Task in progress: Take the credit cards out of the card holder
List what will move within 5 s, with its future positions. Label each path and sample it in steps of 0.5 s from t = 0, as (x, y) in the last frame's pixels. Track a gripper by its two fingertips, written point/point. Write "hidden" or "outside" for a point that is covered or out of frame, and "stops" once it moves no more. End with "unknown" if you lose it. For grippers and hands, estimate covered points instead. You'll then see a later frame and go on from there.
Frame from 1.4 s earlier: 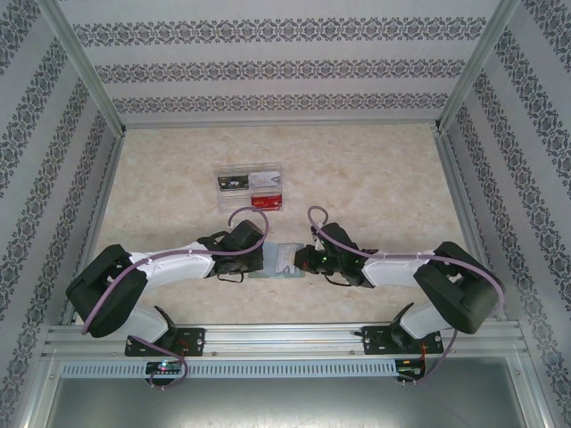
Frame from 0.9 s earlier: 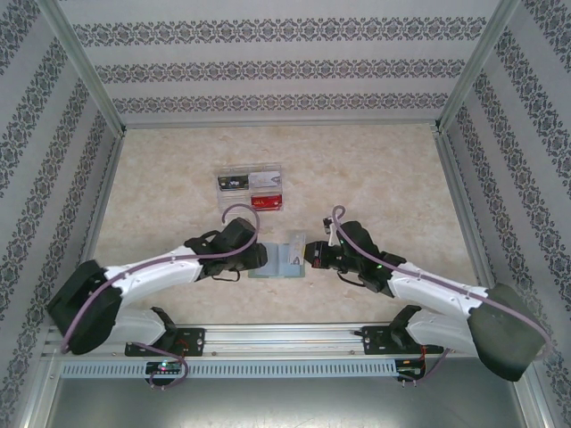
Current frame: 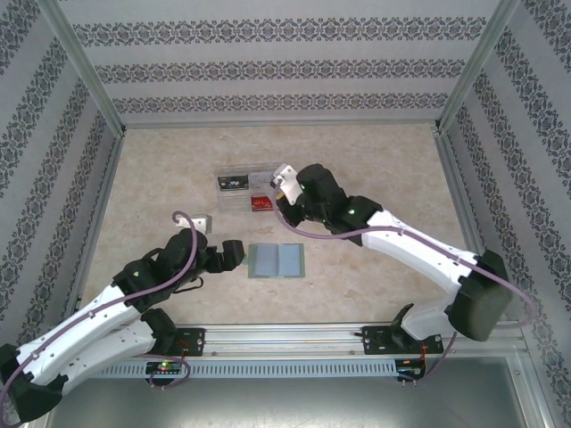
white credit card: (270, 190) hidden hidden hidden hidden (265, 178) stops
robot's left gripper: (212, 248)/(242, 247) (195, 249)/(225, 247) (190, 250)/(220, 247) (188, 250)/(219, 247) (188, 251)/(219, 248) (188, 252)/(219, 249) (188, 252)/(219, 249) (194, 255)/(224, 253) (221, 259)/(245, 258) (243, 260)/(261, 259) (255, 262)/(271, 260)
robot's right gripper: (279, 195)/(279, 195) (267, 182)/(267, 182) (267, 178)/(267, 177) (268, 175)/(268, 175) (268, 177)/(268, 176) (270, 177)/(271, 170) (271, 164)/(272, 157) (288, 166)/(296, 159) (298, 223)/(306, 221) (303, 250)/(312, 249) (298, 255)/(305, 254)

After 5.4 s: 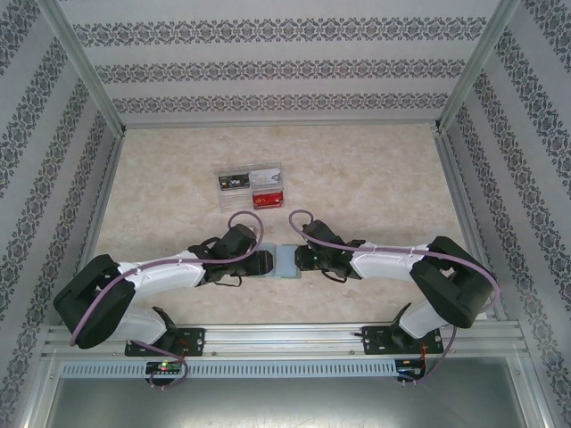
robot's left gripper: (258, 265)/(274, 264) (264, 263)/(282, 262) (267, 263)/(285, 261) (255, 260)/(274, 258) (260, 263)/(278, 261) (262, 264)/(283, 262) (261, 262)/(285, 259) (256, 255)/(269, 253) (255, 258)/(260, 257) stops
robot's right gripper: (298, 254)/(302, 254) (298, 255)/(302, 255) (297, 255)/(302, 255) (297, 255)/(301, 255) (297, 256)/(301, 255) (297, 255)/(301, 255) (295, 255)/(301, 255) (293, 252)/(300, 252) (275, 254)/(280, 254) (270, 256)/(275, 257) (270, 257)/(274, 258)

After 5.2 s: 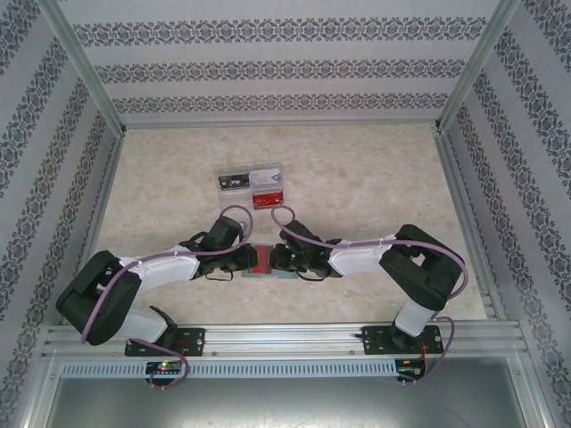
red credit card: (260, 259) (265, 260) (269, 260) (270, 260) (270, 260) (272, 260) (273, 260) (277, 260) (287, 252) (287, 233) hidden
robot's left gripper: (257, 260)/(260, 260) (257, 260)/(257, 260) (257, 260)/(257, 260) (257, 260)/(257, 260) (257, 260)/(257, 260) (257, 260)/(257, 260) (257, 260)/(257, 260) (257, 260)/(257, 260) (254, 261)/(255, 261) (232, 250)/(257, 245) (204, 256)/(231, 251)
robot's right gripper: (270, 258)/(272, 258) (272, 258)/(273, 258) (280, 258)/(280, 258) (290, 256)/(291, 256) (275, 255)/(281, 256) (275, 258)/(281, 259) (275, 257)/(276, 257) (285, 259)/(286, 260) (294, 255)/(295, 255) (285, 219)/(286, 218) (273, 207)/(273, 206)

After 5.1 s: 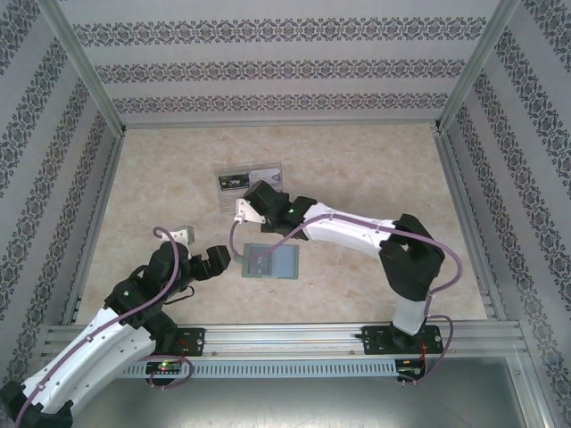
robot's left gripper: (202, 258)/(228, 252) (194, 261)/(222, 254) (194, 261)/(222, 254) (194, 261)/(221, 254) (194, 261)/(221, 254) (195, 262)/(223, 255) (216, 264)/(238, 260) (244, 264)/(259, 262) (252, 263)/(266, 262) (253, 264)/(268, 262) (258, 263)/(273, 262)
robot's right gripper: (270, 203)/(270, 203) (268, 191)/(268, 191) (268, 198)/(268, 198) (270, 199)/(270, 197) (272, 192)/(273, 186) (279, 189)/(281, 184) (295, 221)/(300, 219) (296, 255)/(303, 253) (296, 256)/(302, 256) stops

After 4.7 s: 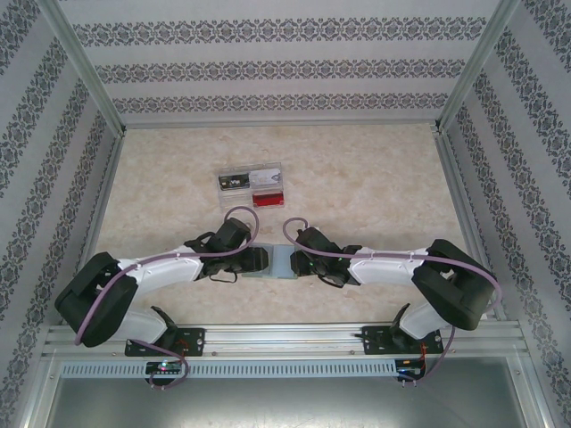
robot's left gripper: (255, 263)/(270, 262) (259, 264)/(275, 263) (262, 263)/(283, 262) (280, 264)/(294, 264) (273, 255)/(285, 255) (259, 255)/(261, 255) (257, 258)/(258, 258) stops
robot's right gripper: (294, 258)/(300, 258) (294, 260)/(300, 259) (294, 260)/(300, 259) (296, 260)/(302, 260) (294, 258)/(301, 258) (280, 254)/(284, 254) (269, 258)/(273, 259) stops

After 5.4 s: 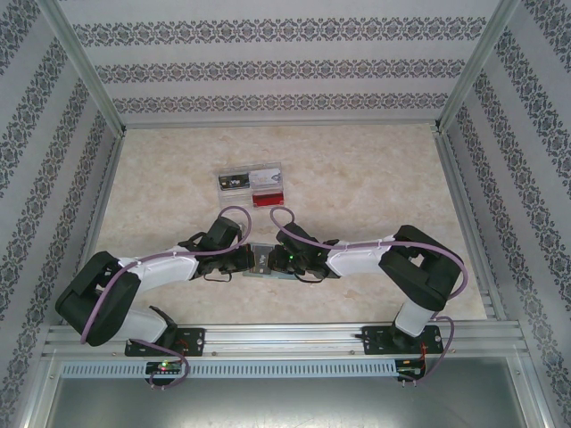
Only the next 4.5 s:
black credit card: (262, 260) (263, 260) (266, 260) (274, 261) (293, 255) (291, 236) hidden hidden hidden hidden
robot's left gripper: (256, 262)/(257, 262) (256, 261)/(256, 261) (256, 261)/(256, 261) (256, 261)/(256, 261) (255, 261)/(255, 261) (244, 254)/(258, 252) (207, 251)/(234, 244) (186, 259)/(214, 250) (175, 265)/(204, 254) (169, 267)/(198, 253)
robot's right gripper: (269, 260)/(272, 260) (272, 260)/(272, 260) (273, 260)/(273, 260) (282, 260)/(282, 260) (301, 256)/(301, 257) (301, 234)/(302, 234) (279, 216)/(279, 215) (254, 195)/(255, 195) (238, 175)/(239, 175) (237, 176)/(237, 175)

